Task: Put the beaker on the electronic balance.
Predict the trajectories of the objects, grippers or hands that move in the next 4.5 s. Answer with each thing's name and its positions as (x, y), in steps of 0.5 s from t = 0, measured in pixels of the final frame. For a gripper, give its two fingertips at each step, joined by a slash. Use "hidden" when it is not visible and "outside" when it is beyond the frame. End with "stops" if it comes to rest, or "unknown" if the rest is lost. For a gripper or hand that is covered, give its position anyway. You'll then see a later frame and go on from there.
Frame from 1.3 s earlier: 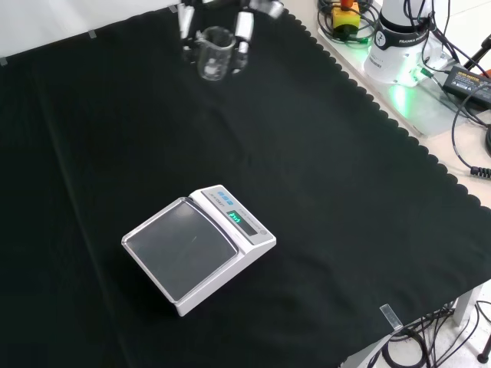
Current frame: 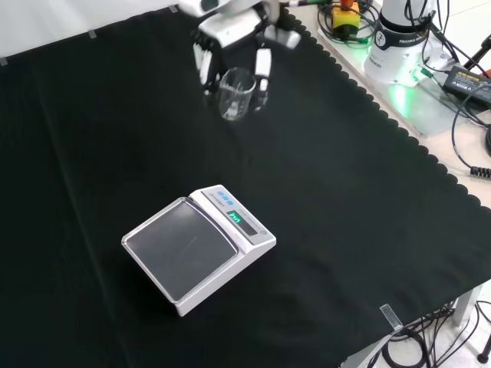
clear glass beaker: (236, 94) (201, 142) (184, 183) (188, 215) (186, 240) (184, 238) stops
robot gripper: (209, 100)/(258, 107) (175, 147)/(224, 153) (160, 189)/(207, 192) (165, 222)/(211, 223) (165, 247)/(210, 243) (164, 245)/(208, 245) (164, 242)/(207, 243) (165, 240)/(208, 242) (134, 231)/(210, 239) (129, 219)/(212, 223)

